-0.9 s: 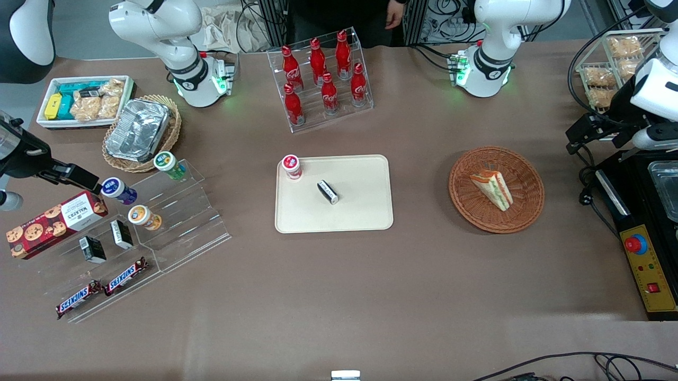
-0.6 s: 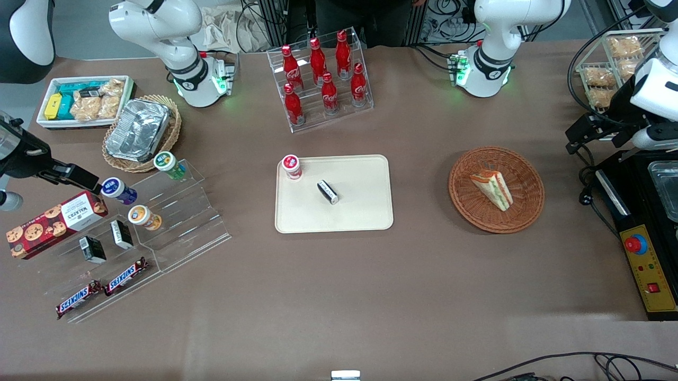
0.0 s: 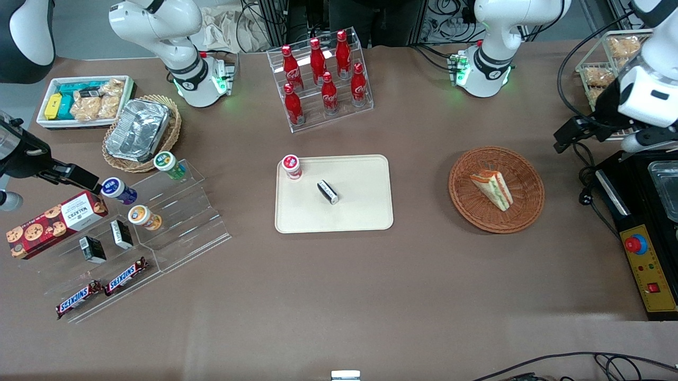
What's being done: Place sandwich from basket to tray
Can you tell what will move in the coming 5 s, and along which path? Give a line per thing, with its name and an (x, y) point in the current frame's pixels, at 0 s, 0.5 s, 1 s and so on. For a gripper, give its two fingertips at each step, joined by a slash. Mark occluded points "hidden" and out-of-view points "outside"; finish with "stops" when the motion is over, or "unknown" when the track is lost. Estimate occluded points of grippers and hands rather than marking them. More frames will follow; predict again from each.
triangular sandwich: (493, 189) (493, 189) (493, 189) (493, 189) (493, 189) (493, 188) (494, 186) (495, 183) (482, 179) (467, 174) (451, 169)
gripper: (558, 150)/(595, 140) (543, 158)/(576, 143) (517, 172)/(541, 154) (501, 175)/(522, 158) (494, 186)/(513, 169) (489, 193)/(507, 175) (490, 191)/(498, 184) (491, 184)/(497, 179) (508, 167)/(514, 164) (488, 159)/(495, 157) (448, 152)/(455, 151)

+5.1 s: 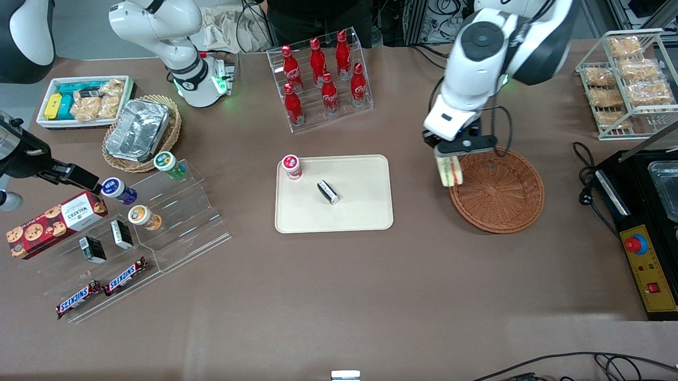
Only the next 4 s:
triangular sandwich: (449, 168) (417, 177) (388, 185) (374, 191) stops
gripper: (442, 153)/(449, 152) (407, 165)/(413, 165) (380, 173)/(386, 173) (366, 182)/(372, 182) (369, 186)/(374, 187) (362, 186)/(384, 187) (370, 184)/(400, 181) (435, 174)/(471, 173) (509, 154)/(551, 152)

